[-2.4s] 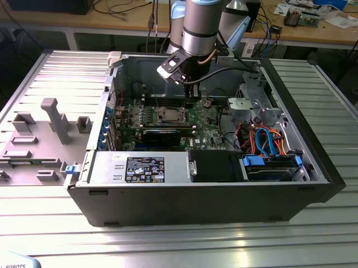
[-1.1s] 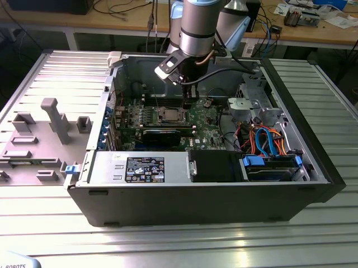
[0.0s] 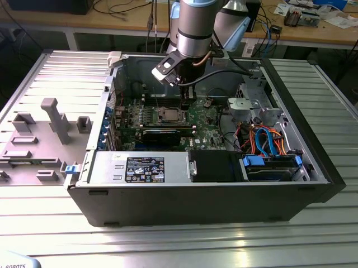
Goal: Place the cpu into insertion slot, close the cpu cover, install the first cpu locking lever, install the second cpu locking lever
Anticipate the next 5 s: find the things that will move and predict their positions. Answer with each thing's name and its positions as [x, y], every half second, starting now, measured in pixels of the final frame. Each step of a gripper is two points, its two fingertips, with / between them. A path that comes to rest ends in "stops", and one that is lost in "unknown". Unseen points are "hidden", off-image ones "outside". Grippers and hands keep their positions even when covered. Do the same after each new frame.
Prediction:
metal cpu cover: [181, 103] [181, 103] [180, 104] [178, 106] [175, 109] [173, 111] [172, 112] stops
metal cpu locking lever: [182, 112] [182, 112] [181, 112] [178, 112] [176, 114] [174, 115] [173, 117] stops
gripper: [184, 109]/[184, 109] [184, 109]/[184, 109] [182, 109]/[182, 109] [177, 109]/[177, 109] [172, 110]/[172, 109] [167, 111]/[167, 111] [163, 113]/[163, 112] [162, 115]/[162, 115] [162, 116]/[162, 116] [165, 114]/[165, 114] [172, 114]/[172, 113]

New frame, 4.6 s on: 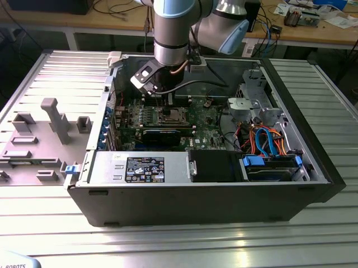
gripper: [167, 114]/[167, 114] [172, 114]/[172, 113] [172, 114]/[172, 113] [173, 113]/[172, 113] [172, 113]/[172, 113] [172, 113]/[172, 113] [173, 112]/[173, 112] [173, 111]/[173, 111] [173, 111]/[173, 111] [173, 108]/[173, 108] [173, 107]/[173, 107]

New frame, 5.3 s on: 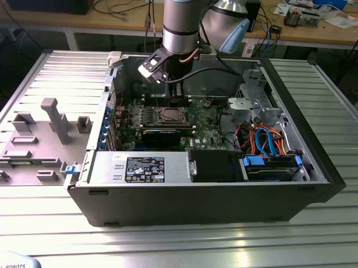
gripper: [173, 106]/[173, 106] [173, 105]/[173, 105] [173, 104]/[173, 104] [173, 103]/[173, 103] [173, 101]/[173, 101] [174, 99]/[174, 99] [174, 96]/[174, 96] stops

